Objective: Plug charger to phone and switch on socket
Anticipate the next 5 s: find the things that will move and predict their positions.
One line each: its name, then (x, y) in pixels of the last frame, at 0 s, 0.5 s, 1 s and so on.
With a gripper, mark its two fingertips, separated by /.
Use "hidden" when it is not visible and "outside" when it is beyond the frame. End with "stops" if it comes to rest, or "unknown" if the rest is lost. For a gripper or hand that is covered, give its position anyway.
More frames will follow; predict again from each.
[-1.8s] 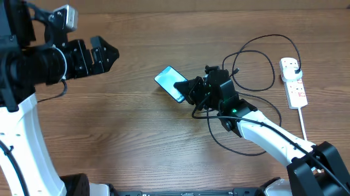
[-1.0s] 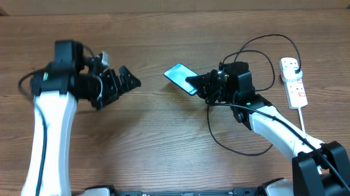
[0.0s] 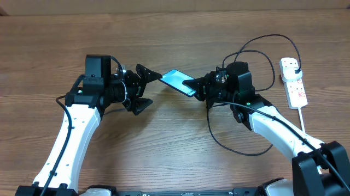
Galaxy smartphone with blue screen: (179, 83) (175, 84) (172, 84) (169, 86) (166, 88) (163, 91) (162, 91) (162, 90) (162, 85) stops
robot's left gripper: (151, 100)/(160, 75) (154, 99)/(161, 74) (157, 99)/(165, 74) (160, 100)/(166, 75) (160, 96)/(166, 75) (161, 95)/(166, 75) (161, 94)/(166, 76) (159, 92)/(163, 79) (160, 85)/(161, 83) stops
robot's right gripper: (185, 84)/(185, 84) (181, 87)/(181, 87) (180, 86)/(180, 86) (165, 90)/(165, 90) (163, 93)/(163, 93) (163, 92)/(163, 92) (163, 92)/(163, 92) (163, 91)/(163, 91) (164, 88)/(164, 88) (163, 88)/(163, 92) (162, 90)/(162, 95)

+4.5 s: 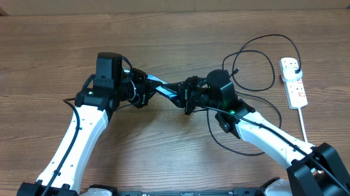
Galaxy smartphone with blue screen: (162, 86) (162, 87) (161, 87) (161, 88) (164, 90) (166, 91) stops
robot's left gripper: (160, 84)/(160, 84) (159, 84)/(159, 84) (157, 84)/(157, 83) (155, 84)/(155, 84) (162, 87)/(162, 86) (168, 89)/(168, 89) stops
robot's right gripper: (163, 88)/(163, 92) (162, 90)/(162, 95) (162, 91)/(163, 100) (174, 89)/(179, 98) (191, 89)/(200, 97) (201, 70)/(217, 84) (202, 71)/(220, 86) (233, 57)/(248, 72) (230, 69)/(240, 80) (226, 75)/(233, 84) (226, 79)/(230, 85)

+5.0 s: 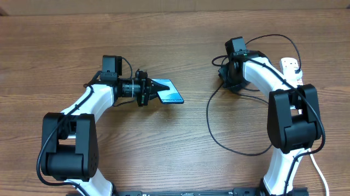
Galaxy smartphone with blue screen: (167, 91) (167, 91) (167, 91) (167, 86) (166, 78) (163, 76) (160, 74) stops
black charger cable: (252, 91) (250, 90) (249, 89) (249, 89) (247, 91) (246, 94) (244, 96) (242, 98) (241, 98) stops
robot's left gripper: (168, 89)/(168, 89) (168, 89)/(168, 89) (168, 89)/(168, 89) (168, 84)/(168, 84) (167, 74)/(167, 74) (160, 71)/(160, 71) stops
robot's right gripper: (226, 79)/(230, 85) (227, 83)/(227, 83) (225, 65)/(225, 65) (222, 61)/(222, 61) (209, 82)/(209, 82) (208, 107)/(208, 107) (192, 124)/(192, 124) (173, 132)/(173, 132) (164, 126)/(165, 126) (173, 123)/(173, 123) (168, 124)/(168, 124)

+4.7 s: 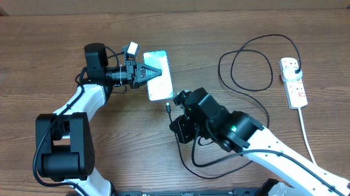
Galaxy smartphone with blue screen: (159, 76) (158, 75) (158, 75) (158, 75) (158, 75) (158, 75) (158, 76) (158, 76) (156, 74) (157, 73) (174, 73)
robot's left gripper: (161, 72)/(161, 72) (160, 72)/(160, 72) (160, 72)/(160, 72) (160, 72)/(160, 72) (161, 72)/(161, 72) (160, 73)/(160, 73) (160, 73)/(160, 73) (160, 73)/(160, 73) (160, 73)/(160, 73) (159, 70)/(159, 70) (173, 69)/(173, 69)
robot's right gripper: (173, 126)/(173, 126) (168, 124)/(168, 124) (166, 122)/(166, 122) (166, 122)/(166, 122) (166, 122)/(166, 122) (165, 120)/(165, 120) (164, 120)/(172, 117) (157, 116)/(165, 113) (159, 108)/(160, 108) (152, 102)/(161, 99) (150, 109)/(174, 101)

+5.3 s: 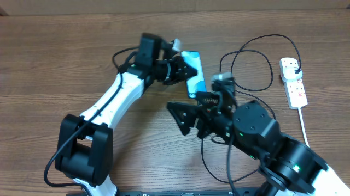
Galaxy smartphone with blue screen: (194, 75) (175, 82) (173, 88) (172, 95) stops
robot's left gripper: (195, 71)/(195, 71) (177, 81)/(177, 81) (175, 93)/(175, 92) (174, 93)/(175, 93) (172, 93)/(176, 91) (170, 95)/(176, 93) (168, 95)/(175, 92) (167, 95)/(175, 91) (165, 95)/(176, 90) (155, 93)/(175, 87) (142, 94)/(164, 90)
robot's right gripper: (170, 104)/(196, 94) (179, 99)/(207, 97) (177, 99)/(205, 98) (180, 104)/(208, 103) stops

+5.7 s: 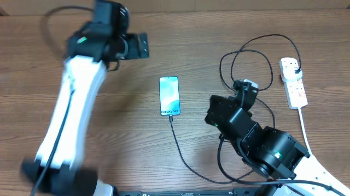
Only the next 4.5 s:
robot's left gripper: (116, 49)/(145, 45) (83, 53)/(120, 49) (85, 55)/(121, 50) (80, 56)/(118, 52) (44, 83)/(90, 78) outside/(44, 162) outside outside outside outside
robot's right gripper: (214, 99)/(218, 100) (242, 88)/(242, 88) (244, 90)/(244, 90) (251, 94)/(251, 94) (247, 95)/(247, 95) (240, 96)/(242, 98) (247, 106)/(247, 106) (275, 108)/(275, 108) (283, 110)/(283, 110) (283, 110)/(283, 110)

